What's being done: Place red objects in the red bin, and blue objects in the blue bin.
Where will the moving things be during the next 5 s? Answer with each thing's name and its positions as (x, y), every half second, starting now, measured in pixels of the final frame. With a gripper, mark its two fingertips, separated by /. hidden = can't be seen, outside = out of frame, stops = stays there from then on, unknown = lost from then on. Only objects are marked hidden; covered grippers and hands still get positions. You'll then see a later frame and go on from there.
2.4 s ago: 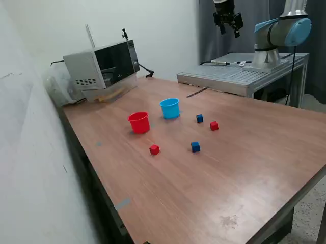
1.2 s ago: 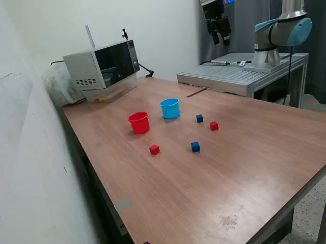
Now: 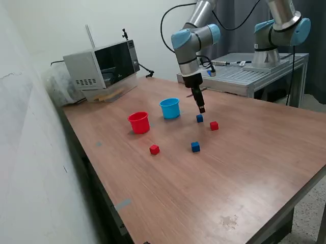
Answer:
blue cube: (200, 118) (200, 118) (200, 118) (199, 118) (191, 107) (179, 96) (170, 91) hidden hidden hidden hidden
gripper: (200, 105)/(203, 113) (198, 111)/(201, 119) (198, 113)/(202, 121) (200, 119)/(200, 119) (193, 110)/(193, 110) (174, 93)/(174, 93) (172, 93)/(172, 93) (169, 87)/(170, 94) (175, 84)/(180, 90) (189, 106)/(197, 114) (192, 132)/(200, 143)

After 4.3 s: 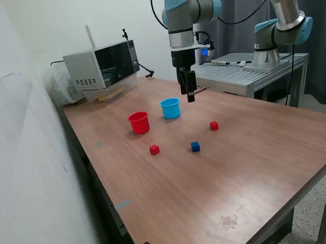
blue cube: (196, 147) (196, 147) (196, 147) (196, 147) (195, 146) (186, 131) (169, 100) (164, 86) (171, 88) (170, 89) hidden
gripper: (185, 94)/(191, 101) (193, 124)/(201, 134) (193, 139)/(201, 151) (193, 142)/(201, 154) (196, 149)/(196, 149) (188, 138)/(188, 138) (164, 97)/(164, 97) (163, 86)/(163, 86) (171, 90)/(171, 90) (169, 92)/(169, 92) (172, 88)/(173, 96)

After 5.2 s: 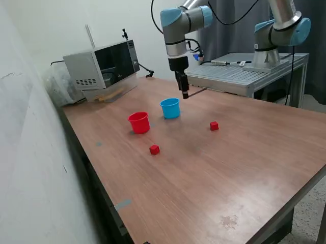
red cube: (214, 126) (214, 126) (214, 126) (214, 126) (214, 126) (208, 120) (182, 102) (145, 89) (135, 104) (136, 107) hidden
gripper: (182, 91)/(186, 98) (207, 95)/(215, 101) (212, 107)/(221, 114) (214, 118)/(223, 126) (213, 119)/(222, 128) (213, 125)/(213, 125) (183, 101)/(183, 101) (147, 91)/(147, 91) (137, 105)/(137, 105) (138, 109)/(138, 109) (137, 100)/(134, 106)

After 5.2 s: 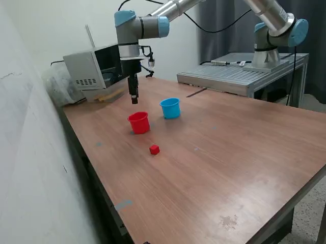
red cube: (154, 150) (154, 150) (154, 150) (154, 150) (154, 150) (154, 150) (154, 150) (154, 150) (143, 131) (132, 111) (132, 108)
gripper: (136, 98)/(135, 104) (140, 99)/(146, 104) (144, 110)/(154, 115) (147, 130)/(159, 136) (152, 141)/(166, 148) (150, 143)/(164, 149) (149, 145)/(163, 152) (154, 150)/(154, 150) (141, 125)/(141, 125) (130, 109)/(130, 109) (133, 109)/(133, 109)

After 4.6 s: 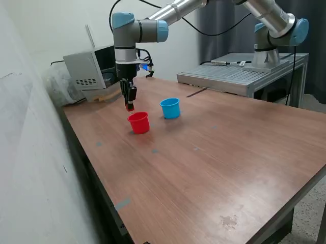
red cube: (130, 107) (133, 109) (136, 110) hidden hidden hidden hidden hidden hidden hidden hidden
gripper: (129, 108)/(129, 108) (135, 110)/(135, 110) (135, 110)/(135, 110) (135, 105)/(139, 109) (151, 74)/(157, 79) (188, 49)/(198, 52) (216, 41)/(228, 43) (231, 37)/(244, 38) stops

